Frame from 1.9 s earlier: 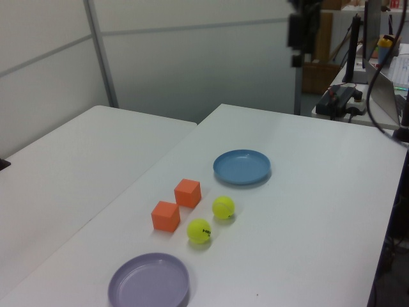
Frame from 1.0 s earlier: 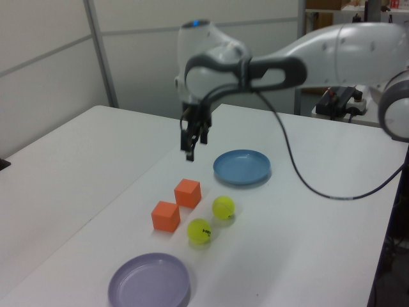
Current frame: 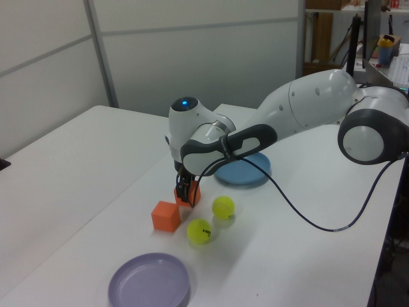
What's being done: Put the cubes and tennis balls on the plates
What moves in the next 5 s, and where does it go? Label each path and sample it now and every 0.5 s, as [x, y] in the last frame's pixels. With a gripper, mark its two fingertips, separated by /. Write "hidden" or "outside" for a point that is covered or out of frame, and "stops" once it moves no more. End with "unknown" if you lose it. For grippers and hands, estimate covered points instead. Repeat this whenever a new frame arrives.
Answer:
orange cube: [187, 193] [195, 166] [228, 153] [241, 162] [241, 162] [241, 162] hidden hidden [241, 162] [245, 160] [248, 159]
orange cube: [166, 216] [166, 216] [166, 216] [166, 216] [166, 216] [166, 216] [166, 216] [165, 216] [193, 179] [221, 164] [228, 163]
gripper: [193, 187]/[187, 201] [199, 162]/[192, 176] [233, 147]/[225, 160] [240, 137]/[229, 156] [199, 152]/[190, 172] [176, 191]/[169, 214] [170, 203]/[165, 227] [171, 207]/[167, 224] [198, 158]/[191, 172] [233, 158]/[226, 171] [232, 145]/[221, 164]

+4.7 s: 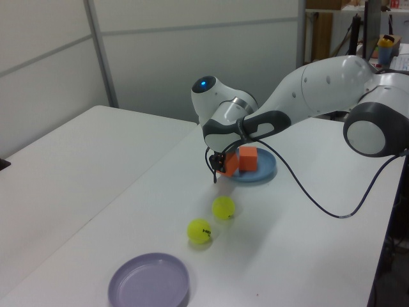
yellow tennis ball: [224, 208] [224, 208] [224, 208] [224, 208] [224, 207] [193, 209] [164, 235] [154, 263] [159, 273] [169, 274] [172, 274]
yellow tennis ball with black logo: [199, 232] [199, 232] [199, 232] [199, 232] [199, 232] [194, 239] [195, 252] [197, 256] [197, 256] [198, 254] [198, 252]
gripper: [234, 155]/[225, 171] [231, 139]/[220, 158] [224, 175]/[216, 196] [227, 188]/[221, 210] [231, 198]/[226, 220] [205, 202]/[200, 219] [169, 224]/[163, 244] [156, 245]/[148, 275] [176, 230]/[172, 261] [200, 228]/[198, 258] [205, 238]/[204, 265]

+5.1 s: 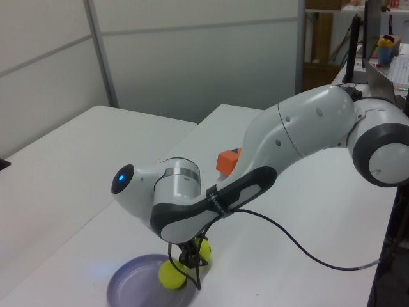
yellow tennis ball with black logo: [198, 251] [176, 234] [144, 248] [143, 274] [144, 301] stops
gripper: [205, 241]/[204, 265] [185, 220]/[181, 240] [151, 242]/[146, 264] [148, 232]/[136, 262] [184, 165]/[170, 190] [231, 121]/[214, 139] [250, 97]/[231, 112] [257, 94]/[238, 108] stops

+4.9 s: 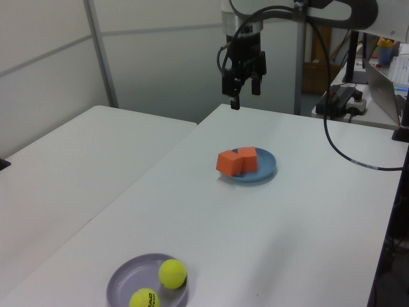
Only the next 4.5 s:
gripper: [256, 95]/[236, 109] [255, 96]/[235, 110] [253, 97]/[233, 110] [252, 99]/[231, 111] [252, 98]/[232, 110] [254, 97]/[234, 109] [256, 94]/[236, 105] [261, 91]/[240, 102] [264, 88]/[243, 99] [268, 82]/[246, 92]

